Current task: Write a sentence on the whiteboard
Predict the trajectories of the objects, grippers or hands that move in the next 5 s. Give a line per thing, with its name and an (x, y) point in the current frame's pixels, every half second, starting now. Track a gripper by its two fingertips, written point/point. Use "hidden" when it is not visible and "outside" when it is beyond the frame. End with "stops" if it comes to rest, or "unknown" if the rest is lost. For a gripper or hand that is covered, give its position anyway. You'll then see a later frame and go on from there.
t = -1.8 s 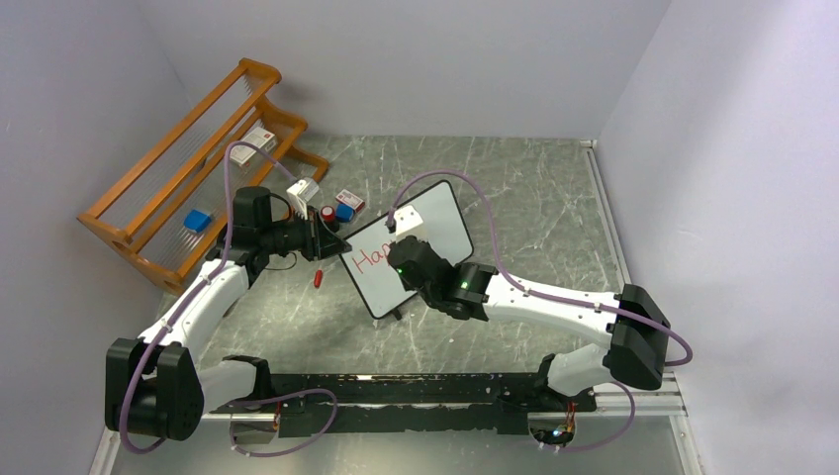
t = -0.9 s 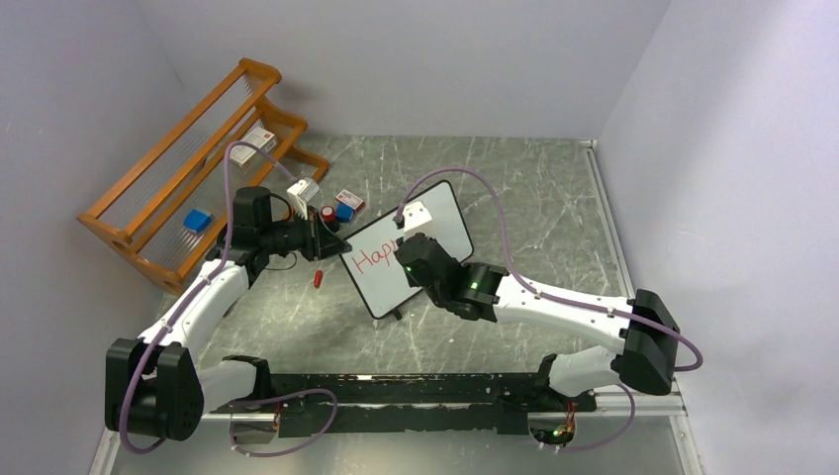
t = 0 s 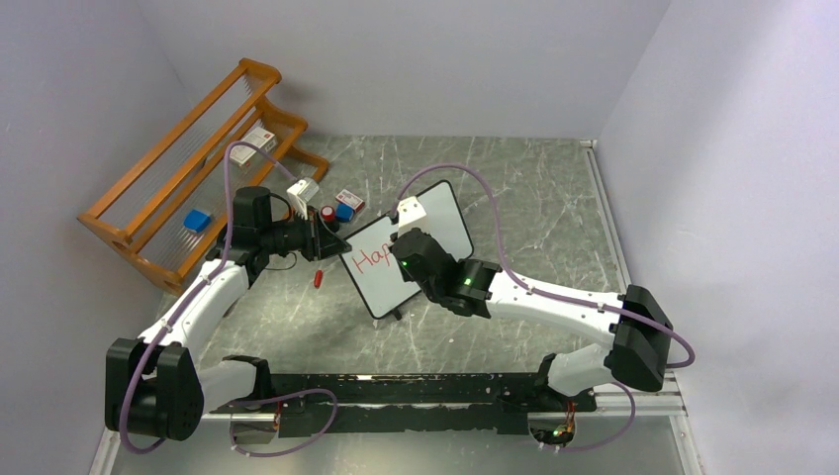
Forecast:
robot's right gripper: (401, 250)/(404, 248) (401, 250)/(404, 249) (403, 249)/(406, 248) (407, 249)/(410, 248) (407, 254)/(410, 253) (404, 257)/(407, 256) (404, 256)/(407, 255) (418, 240)/(420, 239) stops

